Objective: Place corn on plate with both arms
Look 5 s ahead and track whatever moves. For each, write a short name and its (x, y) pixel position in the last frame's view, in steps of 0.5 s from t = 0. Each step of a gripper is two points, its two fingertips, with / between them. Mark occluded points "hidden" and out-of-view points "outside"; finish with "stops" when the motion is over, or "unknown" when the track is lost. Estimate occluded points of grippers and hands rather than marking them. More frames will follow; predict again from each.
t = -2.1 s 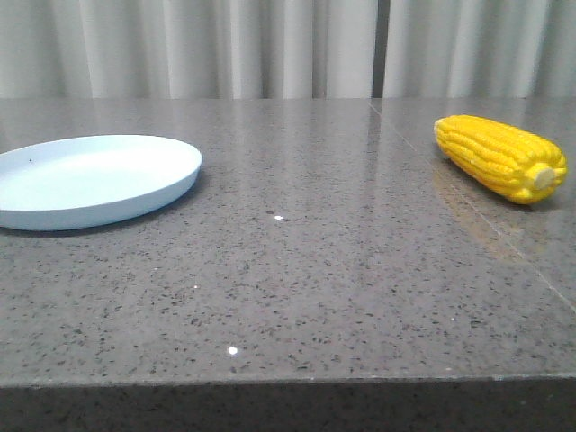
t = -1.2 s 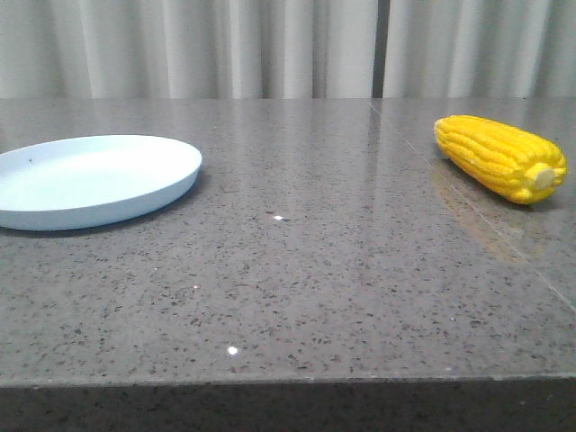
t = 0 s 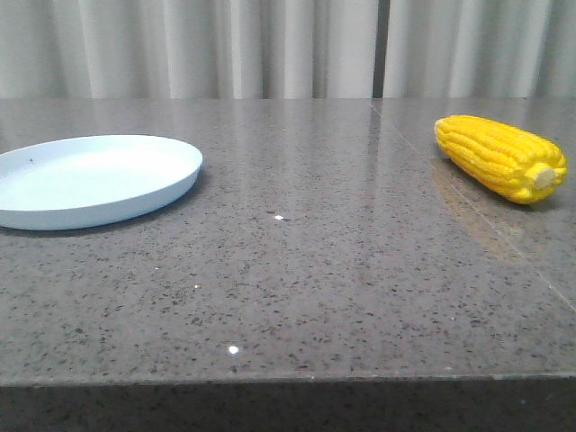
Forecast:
light blue plate: (87, 182) (87, 182) (87, 182) (87, 182) (94, 184) (175, 131) (232, 176) (245, 187) stops
robot's left gripper: outside outside outside outside/(4, 178) outside (80, 93)/(82, 93) (142, 139)/(145, 138) (79, 77)/(109, 71) outside outside outside

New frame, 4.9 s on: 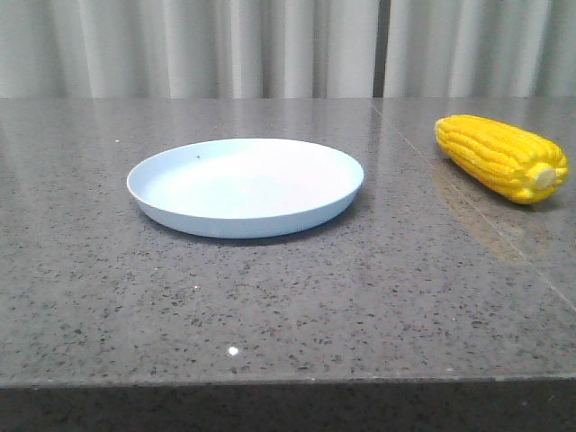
yellow corn cob: (501, 158) (501, 158) (501, 158) (501, 158) (448, 100) (394, 42) (286, 138) (270, 168) stops
robot's right gripper: outside outside outside (474, 129)/(537, 130) (475, 142)/(517, 143) (354, 52)/(403, 59) (254, 141)/(306, 150) (240, 167)/(311, 179) (340, 41)/(388, 53) (545, 11)/(545, 11) outside

